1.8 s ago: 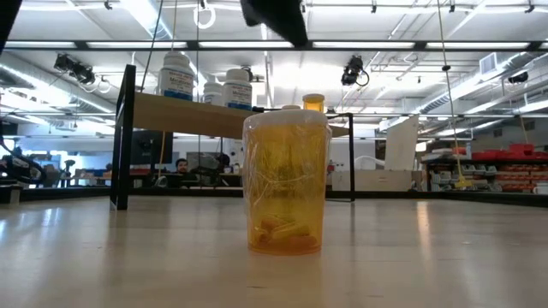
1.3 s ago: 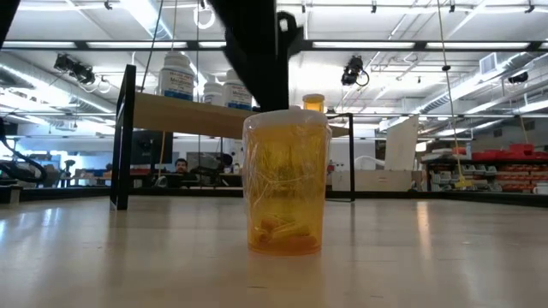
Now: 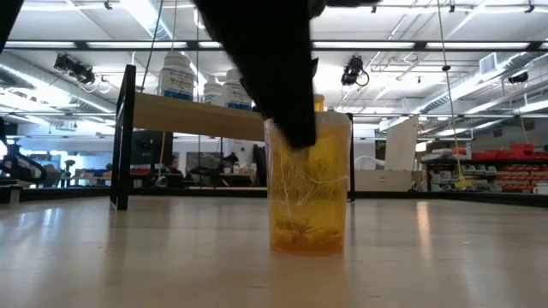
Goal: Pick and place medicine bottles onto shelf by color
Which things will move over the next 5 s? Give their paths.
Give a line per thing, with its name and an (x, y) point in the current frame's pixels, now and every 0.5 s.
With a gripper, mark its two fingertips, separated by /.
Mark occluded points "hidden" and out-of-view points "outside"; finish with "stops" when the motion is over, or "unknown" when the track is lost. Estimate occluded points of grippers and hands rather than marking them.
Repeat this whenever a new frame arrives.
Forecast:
amber pill bottle with white cap: (308, 183) (308, 183) (309, 183) (313, 183) (313, 183) (313, 183) (317, 182) (323, 176) (318, 195) (317, 200) (317, 200)
robot's left gripper: (310, 159)/(315, 145) (313, 171)/(321, 167) (332, 149)/(347, 130) (319, 142)/(326, 124) (338, 90)/(354, 51) (351, 84)/(352, 82) (349, 115)/(350, 114) (366, 125)/(366, 124) (319, 135)/(319, 134) (304, 122)/(302, 115) (330, 150)/(281, 164)

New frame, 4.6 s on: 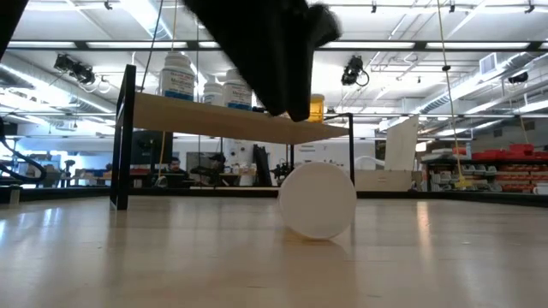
amber pill bottle with white cap: (317, 200) (317, 200) (308, 201) (321, 168) (350, 113) (361, 60) (330, 28) (300, 18) (286, 18) (295, 11) (304, 4)
robot's left gripper: (303, 121)/(284, 115) (336, 157)/(287, 171) (339, 164)/(277, 174) (339, 208)/(284, 228) (340, 176)/(315, 190) (345, 60)/(355, 57) (326, 29)/(340, 22) (305, 29)/(318, 24) (301, 17)/(316, 15) outside outside

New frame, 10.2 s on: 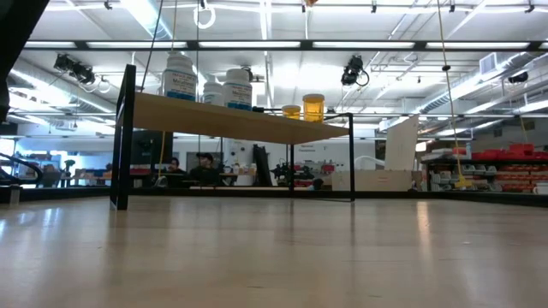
amber pill bottle with white cap: (311, 0) (309, 0) hidden hidden hidden (398, 34) (511, 119) (542, 169) (539, 185) (535, 186) (534, 186)
robot's right gripper: outside outside outside outside outside (396, 21)/(398, 42) outside/(544, 124) outside outside (490, 95)/(479, 123) (491, 77)/(476, 93)

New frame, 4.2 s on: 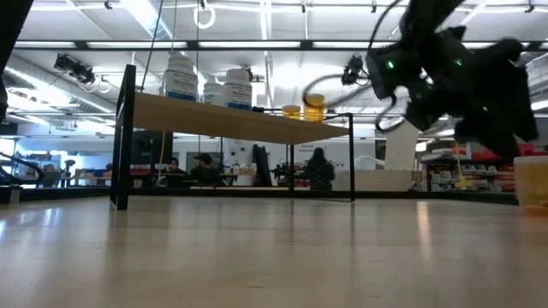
amber pill bottle with white cap: (536, 186) (534, 186) (533, 186) (532, 186) (532, 186) (532, 186) (532, 186) (532, 186) (526, 175) (513, 149) (489, 126)
robot's right gripper: (537, 141)/(523, 164) (469, 75)/(455, 100) (528, 102)/(505, 117) outside/(511, 151) outside/(520, 170) (541, 160)/(511, 169) outside/(527, 179) (539, 168)/(517, 174) (537, 169)/(521, 173) (542, 165)/(526, 171) (488, 94)/(477, 112)

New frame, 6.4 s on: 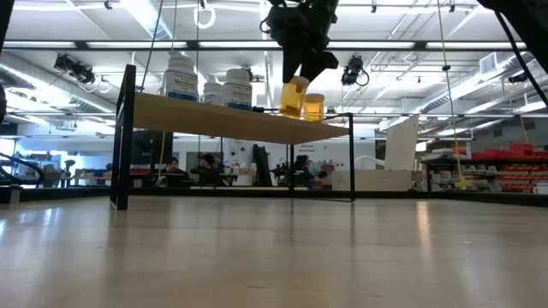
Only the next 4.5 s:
robot's left gripper: outside outside outside outside outside (290, 29)/(302, 8) (292, 65)/(302, 58) (287, 85)/(298, 77) (284, 95)/(294, 90) (287, 95)/(294, 90)
robot's right gripper: (288, 83)/(300, 92) (283, 84)/(295, 93) (280, 82)/(295, 93) (291, 52)/(304, 64) (325, 5)/(339, 22) outside outside stops

